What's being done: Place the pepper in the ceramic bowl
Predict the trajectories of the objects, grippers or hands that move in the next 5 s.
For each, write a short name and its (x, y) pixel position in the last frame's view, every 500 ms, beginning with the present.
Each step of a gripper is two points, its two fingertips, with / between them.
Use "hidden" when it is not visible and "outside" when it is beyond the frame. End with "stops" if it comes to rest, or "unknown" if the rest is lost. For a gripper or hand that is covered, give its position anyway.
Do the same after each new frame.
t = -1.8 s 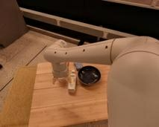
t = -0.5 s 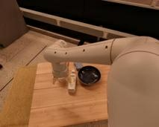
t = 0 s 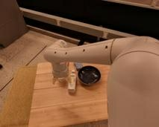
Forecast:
robot's right gripper: (56, 84)/(71, 82) (56, 80)/(71, 78) (61, 67)/(74, 63) (65, 60)/(77, 55) (64, 59)/(76, 55) (63, 57)/(75, 53) (63, 59)/(75, 54) (60, 60)/(71, 55) (64, 63)/(74, 58) (66, 66)/(76, 62) (65, 67)/(75, 63)

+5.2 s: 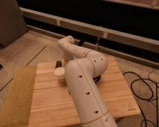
red pepper: (67, 65) (67, 65) (67, 65) (69, 66) (70, 66) (70, 63) (70, 59) (72, 54) (74, 57) (84, 64) (88, 70)
robot's right gripper: (64, 68)/(74, 64) (65, 69)/(74, 65) (65, 70)/(74, 65) (67, 68)/(72, 66) (70, 67)/(71, 66) (69, 63)/(70, 63) (69, 59)/(70, 59) (72, 55)/(73, 55) (74, 59)/(75, 58) (85, 63)/(85, 63) (88, 67)/(89, 67)

